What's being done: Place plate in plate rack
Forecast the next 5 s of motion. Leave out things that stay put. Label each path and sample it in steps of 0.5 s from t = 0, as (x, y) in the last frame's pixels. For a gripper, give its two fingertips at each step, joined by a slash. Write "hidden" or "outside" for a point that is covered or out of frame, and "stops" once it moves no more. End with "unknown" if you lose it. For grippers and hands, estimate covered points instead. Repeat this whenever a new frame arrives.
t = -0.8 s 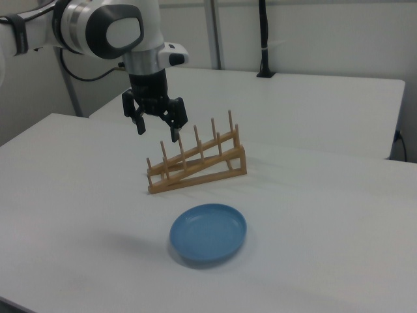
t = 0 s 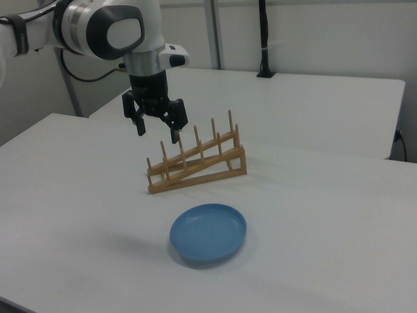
blue plate: (208, 233) (208, 233) (208, 233) (208, 233) (209, 232) (210, 232) (211, 232) (223, 219) (238, 180) (245, 140) (230, 119)
gripper: (176, 142)/(145, 135) (183, 146)/(149, 141) (231, 180)/(197, 177) (257, 213)/(227, 212) (257, 235)/(240, 234) (252, 234)/(247, 234) (251, 232)/(249, 232) (256, 220)/(254, 220) (279, 167)/(277, 168) (277, 113)/(276, 114) (254, 70)/(253, 70)

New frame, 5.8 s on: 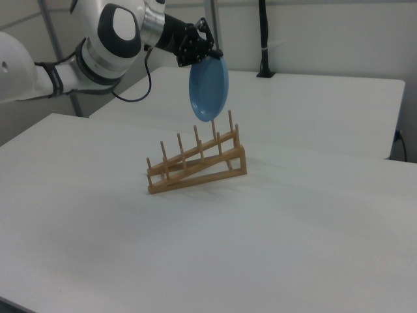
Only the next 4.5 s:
blue plate: (208, 87) (213, 97) (211, 106) (210, 116) (209, 123) (209, 128) stops
gripper: (221, 54)/(220, 55) (221, 63)/(220, 65) (212, 69)/(212, 71) (213, 80)/(212, 81) (206, 92)/(205, 94) (206, 88)/(201, 103) (192, 85)/(182, 103) (164, 112)/(148, 110) (155, 131)/(132, 126) (153, 138)/(128, 131)

